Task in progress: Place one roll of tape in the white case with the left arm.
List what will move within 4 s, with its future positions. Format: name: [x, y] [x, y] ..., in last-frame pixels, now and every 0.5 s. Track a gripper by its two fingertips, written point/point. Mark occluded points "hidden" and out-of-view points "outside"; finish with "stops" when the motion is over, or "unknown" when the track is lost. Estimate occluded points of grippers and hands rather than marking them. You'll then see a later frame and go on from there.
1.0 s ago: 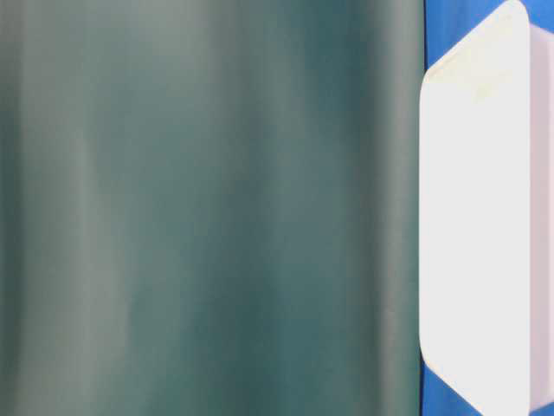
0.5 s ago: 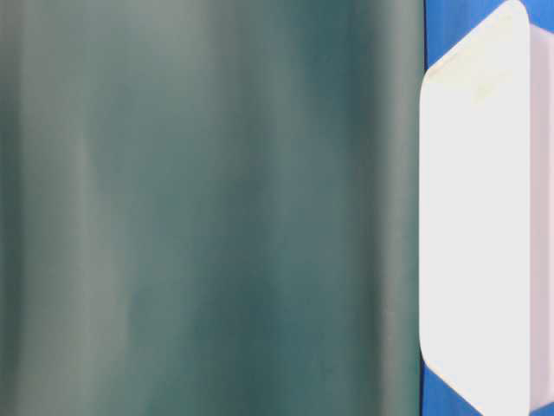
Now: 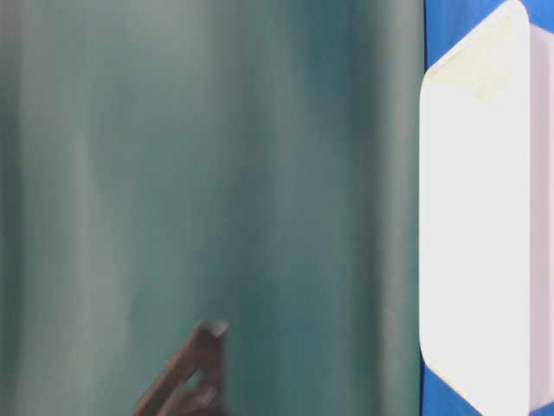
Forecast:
red tape roll: hidden hidden hidden hidden [473, 222] [458, 222] [494, 225] [502, 226] [502, 226]
black robot gripper: [204, 322]/[223, 328] [467, 239]/[514, 259] outside outside [492, 217]/[516, 221] [476, 212]/[490, 213] [477, 212]/[485, 214] [324, 240]/[331, 244] [212, 292]/[220, 296]

